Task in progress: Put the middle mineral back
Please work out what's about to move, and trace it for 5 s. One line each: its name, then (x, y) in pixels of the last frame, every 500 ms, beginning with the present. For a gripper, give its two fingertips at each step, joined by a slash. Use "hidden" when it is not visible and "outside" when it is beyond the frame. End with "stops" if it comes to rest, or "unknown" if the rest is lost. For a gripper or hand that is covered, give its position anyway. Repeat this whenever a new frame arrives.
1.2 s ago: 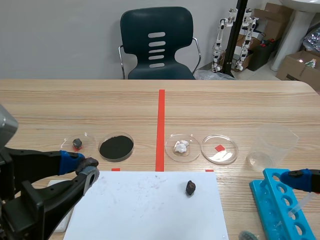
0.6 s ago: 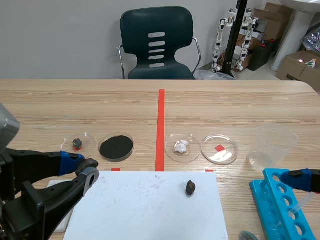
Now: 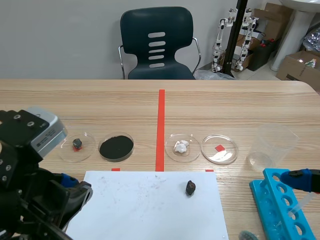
dark mineral rock: (80, 187) hidden hidden hidden (143, 185) (143, 185) (143, 185) hidden hidden hidden hidden
robot's left gripper: (77, 187)/(85, 191) (111, 212)/(118, 214) (140, 178)/(147, 179) (141, 182)/(148, 183) (142, 181)/(148, 183) (138, 179)/(151, 181) (127, 179)/(167, 184) (129, 161)/(171, 170) (106, 162)/(150, 178) stops

